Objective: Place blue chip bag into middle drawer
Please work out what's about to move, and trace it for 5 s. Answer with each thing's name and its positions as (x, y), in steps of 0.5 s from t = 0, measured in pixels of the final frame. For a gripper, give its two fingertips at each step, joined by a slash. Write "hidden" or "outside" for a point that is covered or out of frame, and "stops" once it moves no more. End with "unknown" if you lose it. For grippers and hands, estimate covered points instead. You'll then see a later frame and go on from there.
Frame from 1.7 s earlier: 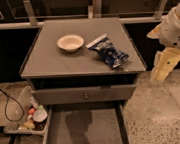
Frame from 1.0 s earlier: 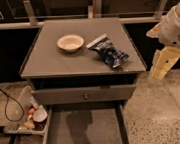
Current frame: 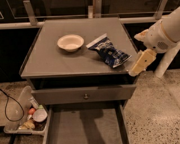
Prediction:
blue chip bag: (109, 52) (109, 52) (109, 52) (109, 52) (109, 52) (109, 51) (109, 49) (108, 47) (107, 47) (108, 48) (112, 48)
robot gripper: (131, 74)/(134, 37) (126, 72)/(131, 36) (121, 71)/(128, 35) (116, 68)/(125, 35) (112, 67)/(122, 37) (108, 66)/(119, 39) (107, 63)/(116, 42) (107, 59)/(114, 44) (107, 56)/(113, 45) (110, 54)/(114, 45) (114, 53)/(119, 44)

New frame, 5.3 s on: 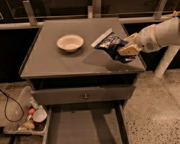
blue chip bag: (113, 46) (119, 53) (127, 70) (128, 94) (129, 101) (123, 104) (113, 112) (109, 115) (107, 116) (100, 117) (94, 115)
robot gripper: (118, 51)/(123, 41) (124, 59)/(130, 47) (133, 77)/(139, 63) (134, 100)/(138, 87) (134, 107)/(138, 95) (128, 111)/(132, 99) (118, 118)/(121, 107) (113, 120)/(117, 111) (110, 122)/(114, 112) (104, 121)/(107, 113) (97, 119)/(100, 111)

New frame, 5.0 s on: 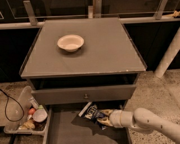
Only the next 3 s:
blue chip bag: (94, 115) (91, 117) (89, 118) (89, 119) stops
robot gripper: (97, 119)/(100, 111) (94, 121)/(97, 113) (93, 122)/(95, 114) (93, 123)/(94, 116) (93, 123)/(94, 116) (93, 124)/(94, 116) (93, 128)/(96, 114)

